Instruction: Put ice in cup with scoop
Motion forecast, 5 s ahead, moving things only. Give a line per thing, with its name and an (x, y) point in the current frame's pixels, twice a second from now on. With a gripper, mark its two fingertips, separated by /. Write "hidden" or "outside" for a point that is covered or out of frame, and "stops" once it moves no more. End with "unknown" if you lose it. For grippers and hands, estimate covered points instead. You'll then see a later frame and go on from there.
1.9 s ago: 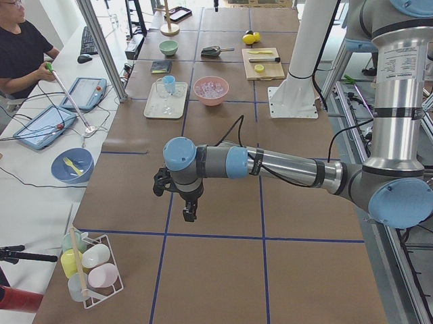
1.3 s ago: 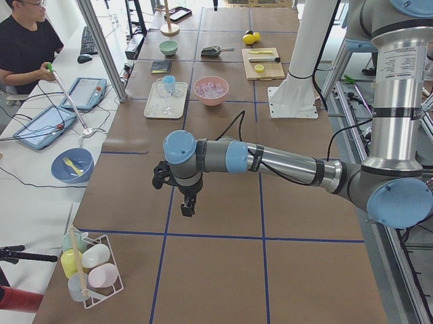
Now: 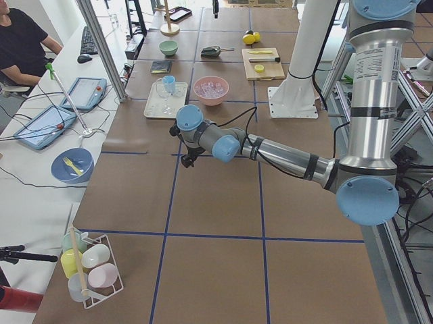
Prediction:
robot's left gripper: (193, 161)/(209, 148) (199, 133)/(217, 128) (206, 119)/(222, 118) (205, 110)/(221, 111) stops
robot's right gripper: (219, 19)/(217, 15) (220, 24)/(219, 21) (224, 28)/(224, 24) (227, 30)/(226, 27) (229, 35)/(229, 31) (231, 41)/(231, 36) (233, 49)/(233, 42) (231, 53)/(233, 46) (231, 55)/(232, 50) (231, 53)/(232, 52) (233, 49)/(232, 48)

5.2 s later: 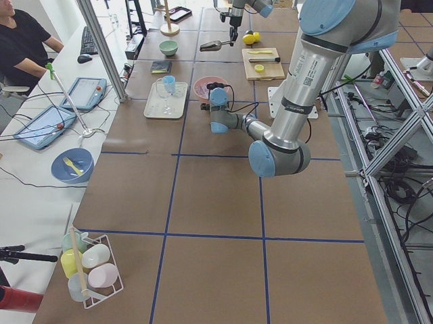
metal scoop: (214, 46) (216, 52) (217, 58) (219, 61) (222, 62) (222, 64) (220, 67) (220, 70) (219, 75) (218, 78) (218, 80)
robot's right gripper: (233, 47)/(232, 45) (237, 48)/(235, 47) (235, 52)/(233, 52) (235, 54)/(232, 52) (236, 48)/(234, 46) (234, 45)/(231, 44) (232, 46)/(229, 45) (232, 50)/(229, 49) (231, 56)/(228, 55) (231, 61)/(228, 60) (232, 64)/(230, 63)

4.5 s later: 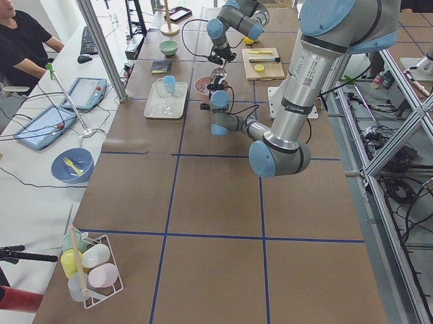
metal scoop: (218, 78) (218, 79) (217, 81) (216, 81) (215, 82) (214, 81) (213, 80) (212, 73) (202, 68) (190, 64) (183, 62)
robot's right gripper: (231, 61)/(228, 60) (232, 64)/(230, 63) (232, 69)/(229, 68) (233, 71)/(230, 70) (233, 74)/(230, 73) (233, 75)/(230, 74) (232, 77)/(230, 76) (232, 72)/(230, 71) (225, 61)/(223, 60) (213, 57)/(211, 55) (205, 56)/(203, 55)

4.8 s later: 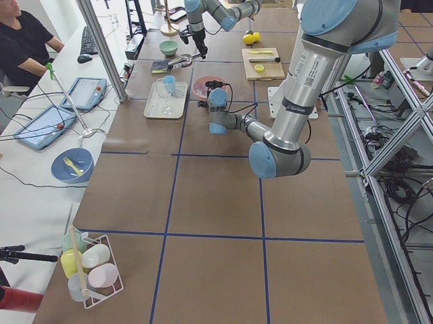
metal scoop: (183, 61) (183, 62) (183, 62) (183, 61) (186, 55) (189, 49) (195, 47) (204, 48) (213, 49) (216, 50) (218, 52)
robot's left gripper: (203, 105)/(219, 106) (203, 106)/(219, 106) (203, 106)/(219, 106) (204, 106)/(219, 106) (204, 106)/(219, 106) (204, 106)/(219, 107) (203, 108)/(219, 108) (202, 108)/(218, 108) (196, 108)/(212, 108) (190, 113)/(207, 112) (185, 131)/(203, 129)
robot's right gripper: (207, 58)/(205, 56) (205, 54)/(204, 52) (205, 51)/(203, 49) (203, 48)/(201, 46) (202, 44)/(199, 43) (206, 42)/(204, 40) (216, 45)/(216, 43) (222, 52)/(222, 50) (232, 53)/(232, 51) (237, 55)/(237, 53) (238, 57)/(238, 55)

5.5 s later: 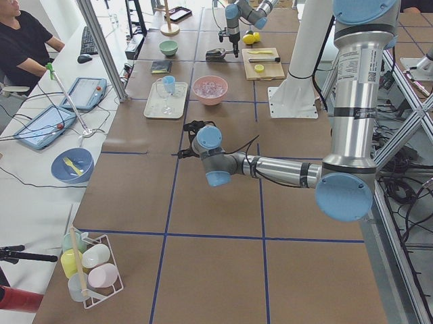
robot's left gripper: (184, 152)/(202, 148) (184, 192)/(201, 182) (187, 215)/(200, 199) (194, 219)/(203, 198) (199, 226)/(204, 203) (200, 227)/(205, 203) (203, 229)/(207, 205) (201, 224)/(205, 201) (198, 221)/(202, 197) (194, 227)/(199, 203) (192, 227)/(196, 203)
robot's right gripper: (238, 58)/(238, 56) (237, 57)/(237, 50) (229, 44)/(230, 38) (225, 30)/(227, 24) (224, 21)/(225, 15) (224, 13)/(225, 8) (226, 8)/(225, 3) stops

